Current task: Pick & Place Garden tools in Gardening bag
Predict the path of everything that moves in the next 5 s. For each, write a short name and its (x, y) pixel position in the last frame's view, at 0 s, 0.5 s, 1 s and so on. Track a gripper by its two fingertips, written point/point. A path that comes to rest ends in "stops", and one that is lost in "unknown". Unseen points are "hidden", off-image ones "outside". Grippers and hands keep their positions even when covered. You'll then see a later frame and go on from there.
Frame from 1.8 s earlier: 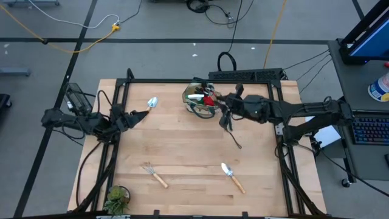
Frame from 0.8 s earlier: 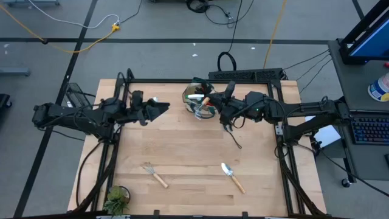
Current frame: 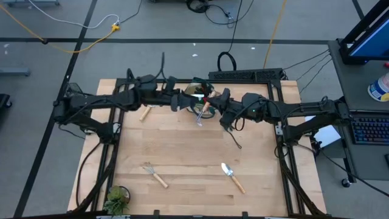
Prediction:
wooden-handled hand rake: (205, 108) (205, 109) (205, 109) (204, 110) (203, 111) (201, 111) (199, 113) (198, 114) (195, 104) (192, 91) (193, 85)
robot's left gripper: (198, 98)/(199, 101) (203, 104)/(204, 105) (205, 106)/(206, 107) (207, 110)/(208, 111) (207, 111)/(208, 112) (206, 111)/(207, 111) (205, 112)/(206, 112) (204, 115)/(205, 115) (198, 102)/(199, 103) (195, 87)/(196, 88) (197, 80)/(199, 82)
robot's right gripper: (207, 101)/(207, 100) (208, 100)/(207, 99) (207, 102)/(207, 101) (205, 103)/(204, 102) (204, 105)/(203, 104) (204, 105)/(203, 104) (207, 100)/(205, 98) (216, 90)/(214, 88) (227, 85)/(226, 83) (234, 82)/(235, 79) (234, 82)/(236, 79)

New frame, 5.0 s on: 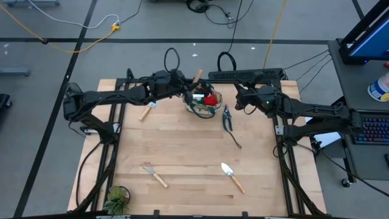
robot's left gripper: (197, 80)/(199, 82) (202, 80)/(203, 82) (199, 79)/(199, 81) (199, 80)/(199, 83) (200, 79)/(199, 81) (200, 79)/(199, 81) (200, 81)/(200, 83) (200, 81)/(200, 83) (204, 82)/(203, 84) (203, 85)/(203, 87) (204, 87)/(203, 89)

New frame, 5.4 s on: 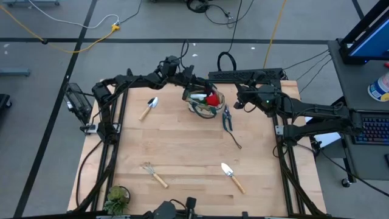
robot's left gripper: (205, 86)/(204, 89) (204, 83)/(204, 86) (194, 71)/(195, 74) (170, 80)/(172, 82) (156, 91)/(159, 93) (146, 104)/(149, 105) (144, 108)/(147, 109) (138, 110)/(141, 111) (138, 114)/(141, 116) stops

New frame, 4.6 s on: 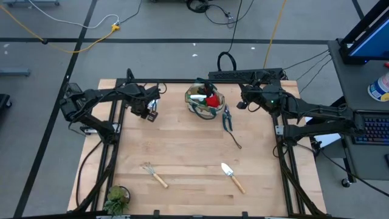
wooden-handled trowel: (149, 108) (149, 108) (149, 108) (149, 109) (149, 110) (151, 110) (154, 110) (156, 106) (158, 102) (162, 98) (172, 97)
robot's left gripper: (139, 116)/(142, 118) (139, 116)/(142, 118) (137, 116)/(143, 119) (138, 119)/(143, 122) (140, 118)/(143, 120) (141, 119)/(144, 120) (145, 122)/(147, 123) (146, 116)/(148, 117) (149, 113)/(151, 114) (153, 111)/(155, 111) (167, 111)/(168, 110)
robot's right gripper: (238, 81)/(240, 78) (238, 81)/(240, 78) (238, 81)/(240, 78) (238, 81)/(240, 78) (238, 81)/(240, 78) (238, 81)/(240, 78) (238, 81)/(240, 78) (237, 80)/(239, 77) (224, 80)/(226, 77) (212, 83)/(214, 80) (199, 92)/(200, 88)

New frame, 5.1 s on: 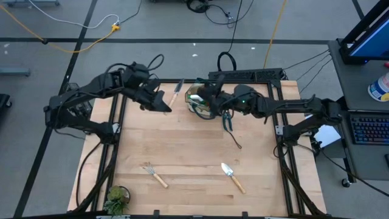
wooden-handled trowel: (174, 97) (183, 99) (190, 100) (198, 101) (201, 100) (201, 100) (201, 99) (203, 97) (206, 92) (206, 87) (205, 84)
robot's left gripper: (169, 111)/(171, 110) (180, 113)/(181, 112) (184, 113)/(186, 111) (194, 115)/(195, 114) (197, 112)/(198, 110) (197, 109)/(198, 108) (197, 104)/(199, 102) (194, 96)/(197, 93) (185, 84)/(188, 85) (181, 81)/(184, 86) (177, 72)/(180, 78)
robot's right gripper: (197, 93)/(198, 90) (195, 100)/(195, 97) (195, 103)/(195, 97) (196, 101)/(196, 95) (195, 101)/(195, 97) (195, 99)/(195, 97) (197, 97)/(197, 95) (199, 95)/(199, 93) (200, 90)/(201, 87) (200, 83)/(201, 81) (199, 76)/(200, 73)

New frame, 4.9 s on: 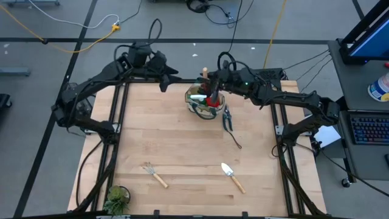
wooden-handled trowel: (205, 84) (201, 84) (198, 83) (194, 87) (193, 88) (194, 87) (194, 87) (195, 86) (194, 87) (193, 89) (193, 90)
robot's left gripper: (178, 73)/(181, 79) (179, 71)/(181, 78) (169, 85)/(171, 92) (169, 97)/(171, 104) (170, 100)/(171, 108) (170, 100)/(171, 108) (171, 103)/(172, 111) stops
robot's right gripper: (199, 77)/(200, 74) (198, 76)/(199, 74) (191, 79)/(192, 77) (187, 83)/(188, 81) (186, 82)/(187, 80) (187, 82)/(188, 80) (188, 82)/(189, 80) (187, 80)/(189, 78) (188, 82)/(189, 80) stops

